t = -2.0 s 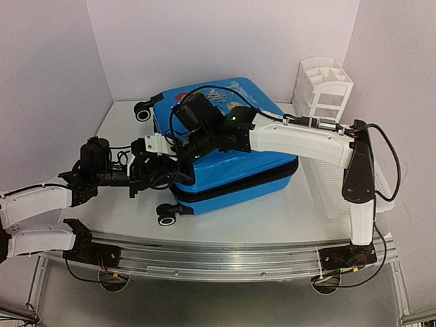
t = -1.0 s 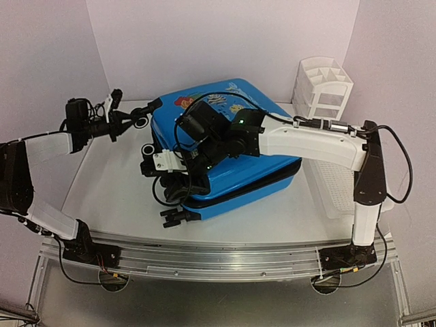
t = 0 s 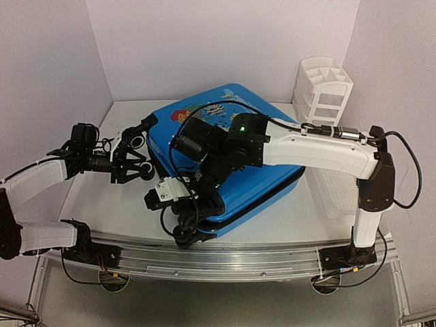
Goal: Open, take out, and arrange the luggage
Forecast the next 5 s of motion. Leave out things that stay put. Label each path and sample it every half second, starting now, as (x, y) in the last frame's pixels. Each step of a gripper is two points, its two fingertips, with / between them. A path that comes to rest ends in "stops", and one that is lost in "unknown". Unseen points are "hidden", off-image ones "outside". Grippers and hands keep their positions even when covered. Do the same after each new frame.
blue suitcase with fish print: (219, 159) (220, 157) (222, 154) (225, 150) (227, 149) (228, 149) (231, 152) (236, 157) (238, 160) stops
left gripper: (146, 158)/(145, 172) (158, 167)/(156, 177) (166, 168)/(164, 175) (171, 162)/(170, 168) (164, 154)/(163, 157) (159, 145)/(159, 147) (156, 137)/(156, 139) (156, 140)/(156, 141) (154, 140)/(154, 142) (149, 141)/(149, 143) (151, 142)/(151, 144)
right gripper: (184, 207)/(197, 216) (179, 198)/(192, 208) (179, 190)/(192, 201) (177, 185)/(190, 195) (182, 183)/(194, 194) (187, 190)/(199, 200) (191, 196)/(204, 207) (190, 181)/(200, 197) (168, 100)/(165, 132) (157, 122)/(162, 140) (153, 129)/(161, 142)

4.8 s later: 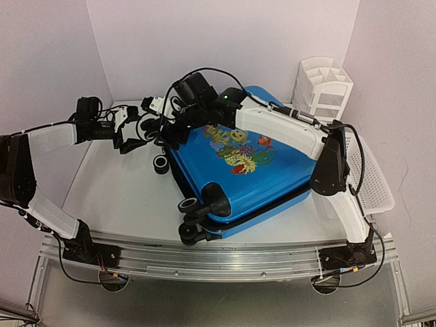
blue suitcase with fish print: (238, 160) (238, 160) (238, 159) (238, 159) (238, 159) (232, 158) (217, 150) (204, 135) (203, 126) (210, 128) (208, 128)
left gripper: (147, 142)/(147, 144) (155, 143)/(155, 145) (160, 130)/(159, 136) (159, 128)/(157, 134) (159, 127)/(157, 134) (153, 132)/(150, 139) (140, 137)/(136, 146) (137, 137)/(134, 148) (150, 137)/(148, 148) (156, 141)/(155, 152) (154, 141)/(152, 152)
right gripper: (153, 129)/(161, 143) (153, 128)/(161, 140) (153, 123)/(161, 134) (248, 142)/(257, 150) (304, 173)/(313, 178) (301, 176)/(311, 180) (284, 140)/(293, 144) (262, 107)/(270, 111) (258, 103)/(266, 108) (252, 110)/(266, 113) (246, 143)/(261, 145)

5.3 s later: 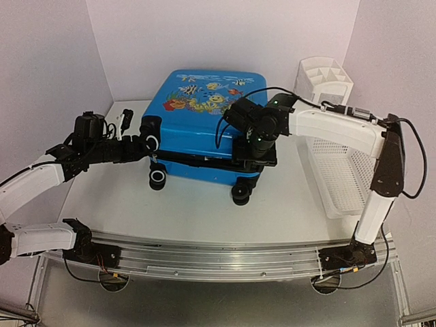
blue suitcase with fish print: (207, 128) (194, 126) (190, 125) (200, 125) (208, 126) stops
left gripper: (153, 141)/(151, 152) (144, 143)/(143, 154) (139, 138)/(138, 153) (137, 116)/(139, 142) (131, 94)/(141, 109) (135, 97)/(137, 102) (151, 112)/(141, 135) (184, 137)/(158, 166) (199, 151)/(170, 172) (197, 151)/(174, 169) (195, 151)/(177, 166)
right gripper: (243, 163)/(258, 165) (236, 149)/(250, 151) (236, 139)/(251, 140) (253, 134)/(267, 136) (266, 127)/(278, 132) (268, 116)/(279, 123) (255, 128)/(266, 133) (240, 148)/(250, 151) (232, 158)/(242, 163) (227, 165)/(237, 170) (222, 173)/(233, 178)

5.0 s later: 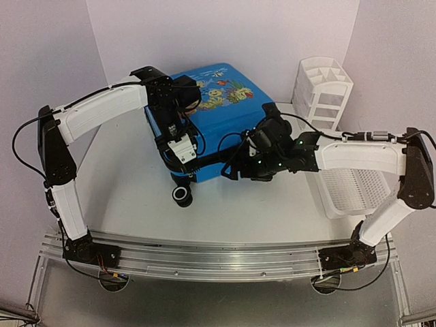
blue suitcase with fish print: (209, 124) (207, 128) (205, 127) (205, 127) (205, 127) (205, 127) (204, 127) (204, 127) (204, 127) (202, 127) (196, 127)
left gripper: (195, 151)/(177, 166) (205, 150)/(191, 164) (213, 151)/(202, 164) (212, 150)/(201, 163) (213, 149)/(202, 162) (213, 149)/(202, 162) (211, 150)/(201, 163) (210, 150)/(199, 163) (210, 150)/(199, 163) (209, 148)/(199, 161) (210, 143)/(202, 156)
right gripper: (221, 173)/(232, 178) (201, 191)/(206, 204) (193, 186)/(198, 201) (192, 184)/(198, 199) (197, 184)/(202, 198) (204, 180)/(207, 194) (199, 180)/(202, 194) (196, 180)/(199, 195) (195, 180)/(198, 195) (194, 180)/(197, 195) (189, 183)/(194, 197)

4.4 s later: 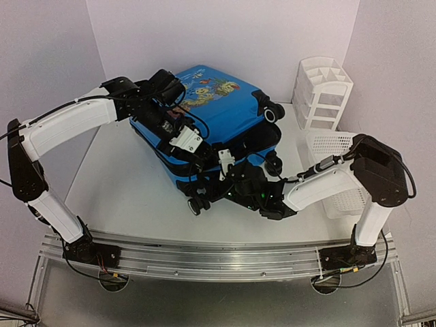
blue suitcase with fish print: (204, 127) (197, 127) (191, 127) (191, 126) (191, 126) (191, 125) (191, 125) (191, 124) (184, 131) (174, 143) (160, 145)
left gripper: (209, 149)/(198, 162) (210, 144)/(201, 157) (210, 138)/(204, 151) (211, 130)/(208, 144) (212, 124)/(210, 137) (213, 120)/(212, 134) (211, 120)/(209, 135) (206, 116)/(204, 132) (186, 129)/(181, 145) (154, 159)/(144, 173) (126, 171)/(114, 186)
right gripper: (195, 180)/(198, 195) (190, 182)/(195, 197) (186, 184)/(192, 199) (187, 182)/(192, 197) (183, 178)/(189, 191) (179, 173)/(186, 184) (167, 171)/(171, 185) (163, 193)/(160, 206) (171, 187)/(168, 199) (205, 144)/(217, 156) (238, 119)/(255, 124)

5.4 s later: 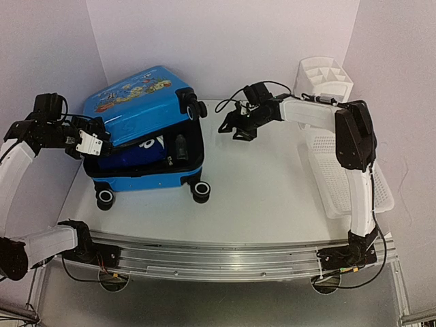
blue suitcase with fish print: (144, 133) (142, 130) (142, 130) (142, 130) (142, 130) (140, 131) (135, 131) (130, 126) (124, 124) stops
left gripper: (111, 140)/(106, 154) (108, 144)/(88, 157) (156, 116)/(152, 126) (180, 104)/(182, 112) (187, 104)/(185, 112) (183, 104)/(180, 111) (172, 110)/(167, 117) (157, 112)/(149, 119) (143, 123)/(135, 130) (144, 125)/(136, 132) (152, 146)/(145, 154)
right gripper: (218, 131)/(233, 138) (205, 122)/(215, 131) (212, 116)/(223, 127) (209, 109)/(219, 124) (198, 100)/(204, 122) (189, 95)/(194, 118) (174, 92)/(180, 116) (152, 81)/(156, 104) (132, 82)/(135, 102) (123, 82)/(125, 102) (122, 82)/(125, 102)

